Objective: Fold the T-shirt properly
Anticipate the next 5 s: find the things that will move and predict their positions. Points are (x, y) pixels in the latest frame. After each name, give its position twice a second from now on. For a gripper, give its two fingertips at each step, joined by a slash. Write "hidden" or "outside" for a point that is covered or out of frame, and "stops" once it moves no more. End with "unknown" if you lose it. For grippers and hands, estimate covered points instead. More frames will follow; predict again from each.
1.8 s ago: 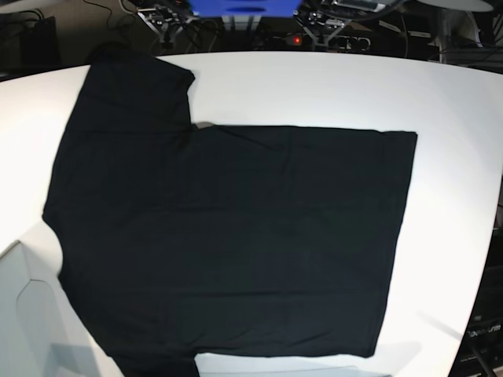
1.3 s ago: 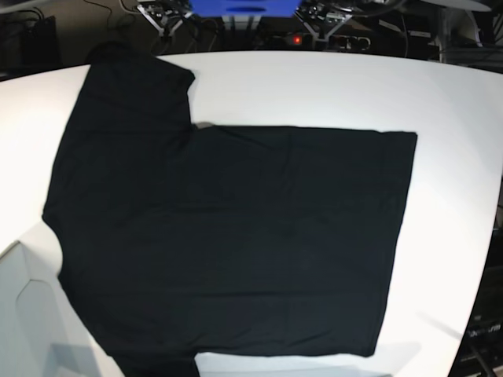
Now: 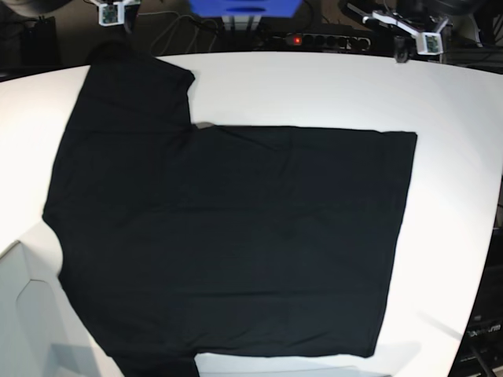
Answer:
black T-shirt: (215, 225) (215, 225) (215, 225) (215, 224) (215, 222) (215, 219) (216, 217) (220, 215) (222, 221) (223, 250) (225, 258)
robot's left gripper: (402, 60)/(399, 60) (441, 118)/(416, 125) (427, 135)/(406, 146) (409, 143)/(408, 143) (408, 131)/(407, 131) (408, 125)/(407, 126) (408, 124)/(407, 125) (419, 119)/(418, 119) (422, 143)/(421, 144) (430, 191)/(430, 192) (432, 207)/(431, 207)
robot's right gripper: (134, 30)/(130, 31) (137, 62)/(117, 64) (137, 66)/(117, 68) (131, 67)/(111, 69) (112, 87)/(92, 88) (87, 101)/(68, 100) (88, 97)/(71, 96) (92, 96)/(91, 96) (78, 135)/(77, 136) (64, 199)/(62, 199) (66, 237)/(65, 237)

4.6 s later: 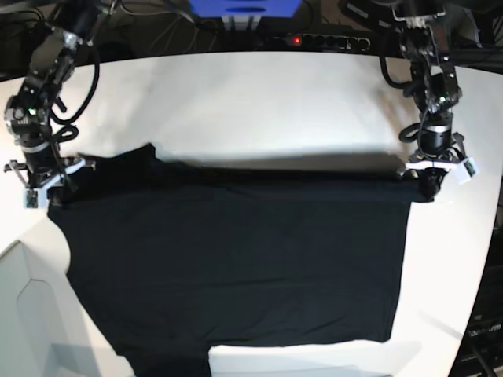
black T-shirt: (223, 256) (226, 258) (227, 262) (229, 265) (230, 267) (231, 266) (230, 265) (230, 265) (230, 265) (226, 279) (222, 296)
robot's left gripper: (431, 196)/(430, 196) (432, 211)/(431, 211) (421, 231)/(421, 231) (424, 233)/(423, 233) (425, 237)/(421, 241) (431, 201)/(413, 215) (414, 196)/(398, 209) (400, 202)/(399, 202) (401, 201)/(400, 202) (400, 195)/(399, 195) (412, 238)/(411, 239)
robot's right gripper: (64, 204)/(62, 204) (74, 246)/(73, 246) (84, 264)/(83, 264) (97, 281)/(96, 281) (100, 281)/(92, 281) (107, 267)/(87, 267) (92, 253)/(72, 252) (79, 220)/(60, 218) (68, 213)/(50, 208) (64, 205)/(61, 205) (49, 242)/(45, 242)

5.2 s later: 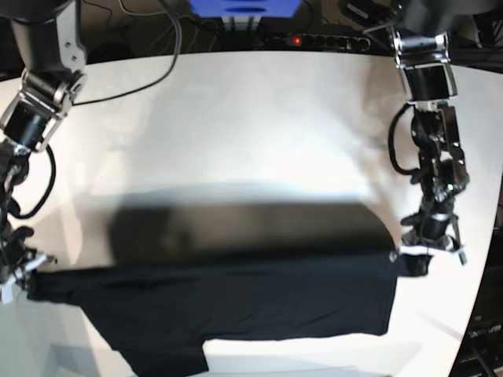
black T-shirt: (221, 303) (227, 295) (220, 269) (216, 227) (215, 189) (215, 176) stops
robot's left gripper: (417, 271)/(416, 272) (412, 252)/(411, 252) (422, 224)/(420, 225) (397, 161)/(396, 162) (409, 124)/(408, 124) (409, 112)/(408, 113) (418, 100)/(401, 108) (455, 163)/(433, 177) (404, 240)/(381, 252) (391, 253)/(367, 263) (381, 252)/(373, 255)
robot's right gripper: (38, 287)/(34, 287) (41, 282)/(38, 281) (31, 249)/(28, 248) (27, 176)/(23, 176) (33, 121)/(29, 121) (39, 98)/(36, 98) (42, 106)/(27, 106) (50, 184)/(31, 184) (77, 275)/(61, 271) (85, 255)/(70, 252) (87, 254)/(75, 251)

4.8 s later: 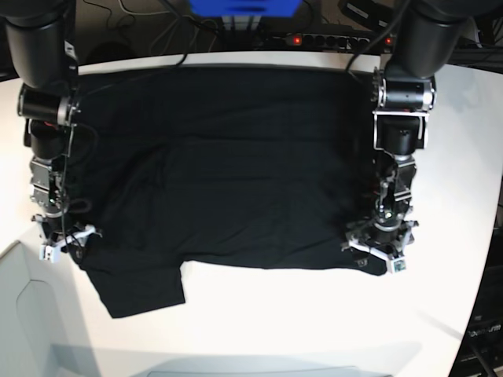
black T-shirt: (215, 173) (215, 172) (216, 169) (216, 159) (215, 146) (213, 136) (212, 130) stops
robot's left gripper: (386, 252)/(361, 259) (378, 253)/(376, 253) (376, 244)/(374, 244) (395, 238)/(393, 238) (410, 194)/(408, 195) (418, 168)/(416, 169) (420, 159)/(419, 159) (412, 141)/(410, 142) stops
robot's right gripper: (88, 255)/(72, 251) (86, 253)/(84, 253) (73, 260)/(71, 260) (58, 244)/(56, 244) (64, 209)/(61, 210) (67, 198)/(65, 198) (64, 194)/(62, 194) (67, 174)/(65, 174) (58, 175)/(36, 175) (105, 212)/(85, 215) (103, 199)/(87, 202)

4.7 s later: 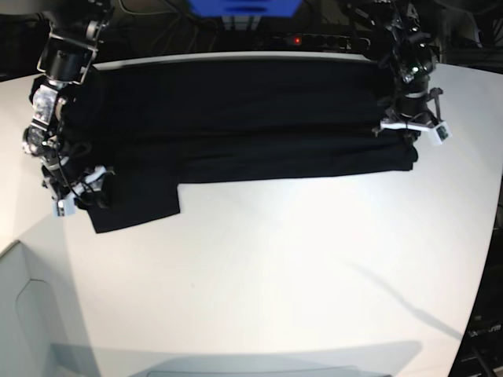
black T-shirt: (214, 126) (214, 126) (216, 125) (219, 123) (221, 122) stops
robot's left gripper: (411, 144)/(410, 145) (412, 147)/(410, 147) (413, 148)/(412, 149) (421, 160)/(419, 161) (420, 156)/(419, 156) (418, 148)/(417, 149) (417, 137)/(416, 138) (416, 130)/(415, 131) (426, 124)/(410, 133) (425, 116)/(408, 125) (424, 108)/(408, 117)
robot's right gripper: (110, 204)/(91, 207) (104, 202)/(102, 202) (92, 212)/(90, 213) (82, 183)/(80, 184) (65, 167)/(63, 167) (71, 143)/(69, 143) (70, 144)/(68, 144) (68, 135)/(67, 135) (42, 145)/(25, 144) (98, 137)/(83, 137) (93, 140)/(78, 140)

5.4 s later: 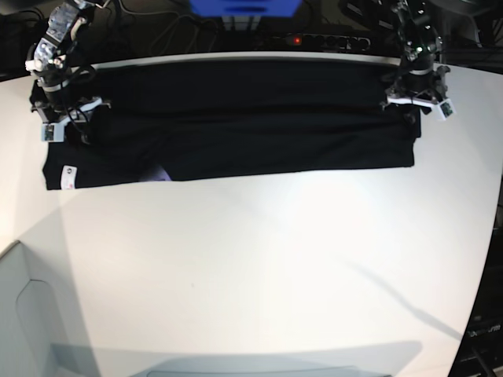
black T-shirt: (222, 120) (221, 124) (202, 126) (178, 129) (164, 130) (160, 129) stops
robot's left gripper: (422, 110)/(407, 119) (413, 121)/(411, 122) (352, 155)/(348, 156) (233, 150)/(229, 149) (186, 143)/(183, 141) (165, 141)/(162, 138) (159, 153)/(155, 150) (167, 157)/(149, 143) (216, 157)/(196, 142) (153, 121)/(141, 101) (232, 163)/(213, 145)
robot's right gripper: (93, 140)/(78, 140) (93, 140)/(78, 140) (91, 147)/(75, 147) (90, 150)/(75, 151) (90, 150)/(75, 151) (90, 150)/(75, 150) (90, 149)/(75, 150) (90, 149)/(75, 150) (90, 153)/(74, 153) (82, 166)/(66, 167) (57, 172)/(41, 171)

